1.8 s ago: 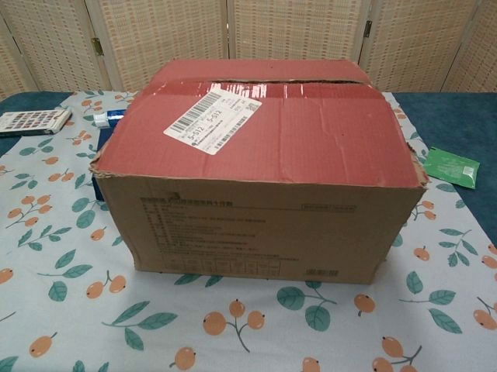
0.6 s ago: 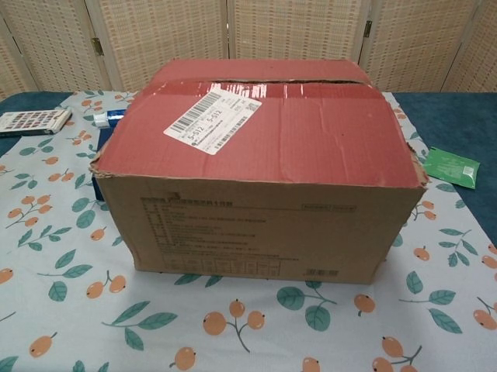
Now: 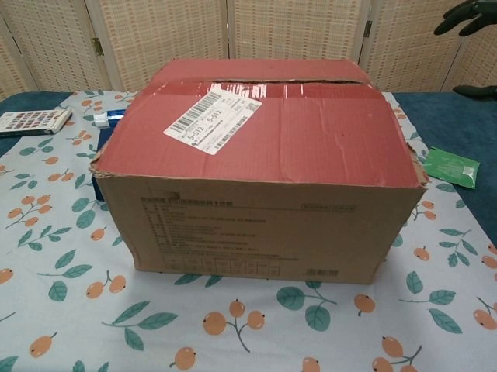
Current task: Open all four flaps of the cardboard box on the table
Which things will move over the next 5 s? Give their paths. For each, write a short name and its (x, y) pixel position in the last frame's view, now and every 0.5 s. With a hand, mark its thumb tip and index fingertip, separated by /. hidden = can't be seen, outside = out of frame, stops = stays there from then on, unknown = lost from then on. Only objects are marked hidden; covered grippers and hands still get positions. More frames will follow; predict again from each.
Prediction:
cardboard box with red flaps: (258, 166) (258, 166) (258, 166) (258, 156) (258, 149) (258, 152) (258, 166) stops
right robot hand: (454, 89)/(435, 33) (395, 87)/(381, 42) (376, 99)/(353, 53) (367, 56)/(347, 23) (360, 21)/(342, 0) outside outside (379, 16)/(365, 0) (388, 11)/(366, 1) (398, 11)/(369, 5) (405, 13)/(370, 12)

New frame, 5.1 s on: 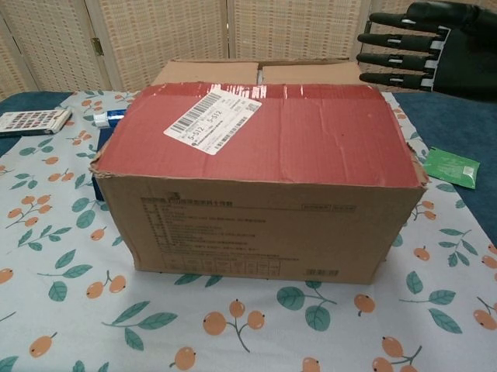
cardboard box with red flaps: (258, 166) (258, 166) (258, 166) (255, 160) (249, 146) (250, 139) (250, 132) (251, 165) (246, 214) (245, 224) (245, 224)
right robot hand: (408, 12)/(370, 17) (409, 21)/(363, 33) (401, 19)/(350, 36) (405, 0)/(351, 11) (405, 0)/(350, 0) (410, 0)/(353, 0) (415, 0)/(353, 0) (419, 0)/(360, 0) (432, 0)/(374, 0) (451, 68)/(387, 19) (378, 50)/(351, 42)

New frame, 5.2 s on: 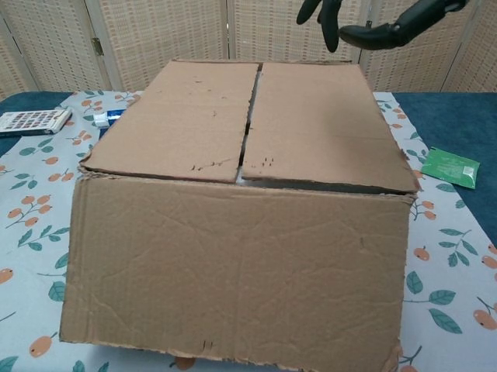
cardboard box with red flaps: (245, 224) (245, 224) (245, 224) (245, 224) (245, 224) (254, 223) (268, 222) (281, 216) (290, 206) (294, 205) (289, 212)
right robot hand: (339, 33)/(332, 51) (286, 64)/(293, 79) (246, 99)/(253, 108) (229, 109)/(237, 118) (233, 119)/(244, 129) (254, 107)/(262, 116) (287, 72)/(293, 84) (343, 23)/(344, 36) outside outside outside

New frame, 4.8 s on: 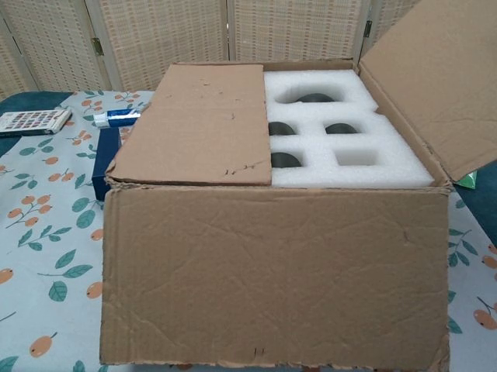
cardboard box with red flaps: (295, 205) (279, 222) stops
left robot hand: outside outside outside (0, 54)/(14, 61) (105, 49)/(136, 71) (141, 15)/(183, 63) (189, 14)/(215, 74) (252, 43)/(274, 94) (264, 63)/(282, 110) (266, 77)/(280, 120) (253, 71)/(265, 113)

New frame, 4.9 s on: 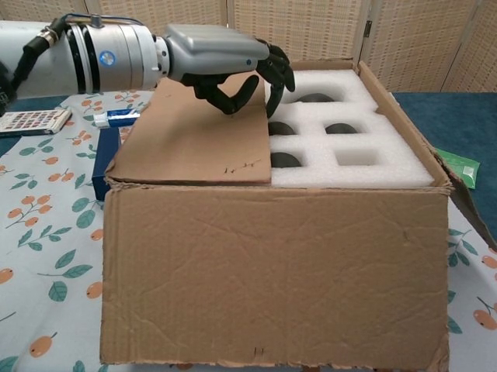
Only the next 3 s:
cardboard box with red flaps: (279, 222) (270, 220) (266, 217) (260, 210) (252, 205) (247, 208) (263, 219)
left robot hand: (256, 76)/(268, 117) (242, 53)/(255, 96) (211, 17)/(226, 52) outside outside outside outside

